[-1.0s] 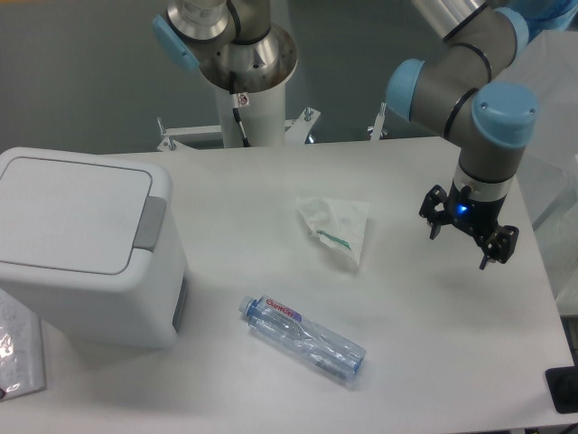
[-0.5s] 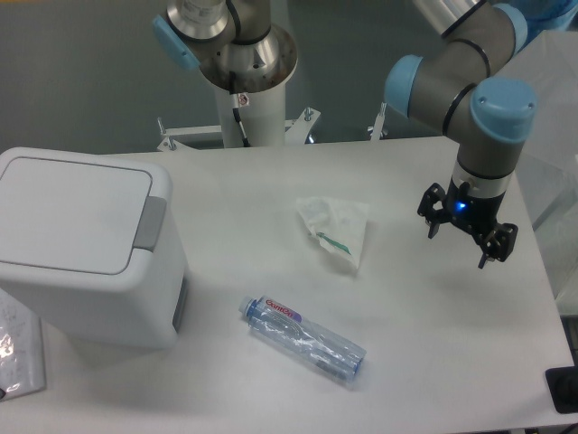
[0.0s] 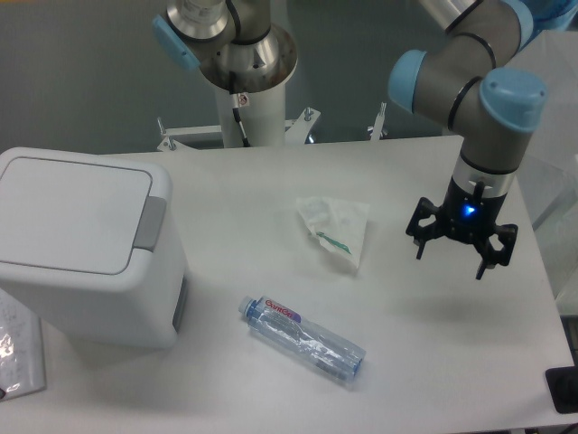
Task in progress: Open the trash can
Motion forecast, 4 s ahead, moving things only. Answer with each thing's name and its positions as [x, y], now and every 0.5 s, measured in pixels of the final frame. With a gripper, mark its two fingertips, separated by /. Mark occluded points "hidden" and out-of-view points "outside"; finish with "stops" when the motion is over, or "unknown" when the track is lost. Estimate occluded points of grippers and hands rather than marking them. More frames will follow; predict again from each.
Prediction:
white trash can lid: [71, 214] [71, 214] [71, 214] [71, 214] [71, 214] [71, 214] [67, 211] [25, 185] [11, 176]
gripper: [478, 274]/[423, 255] [442, 306]/[380, 295] [344, 306]/[275, 287] [273, 264]/[208, 242] [234, 257]/[169, 233] [220, 253]/[157, 228] [219, 257]/[156, 232] [220, 257]/[157, 232] [288, 257]/[223, 237]

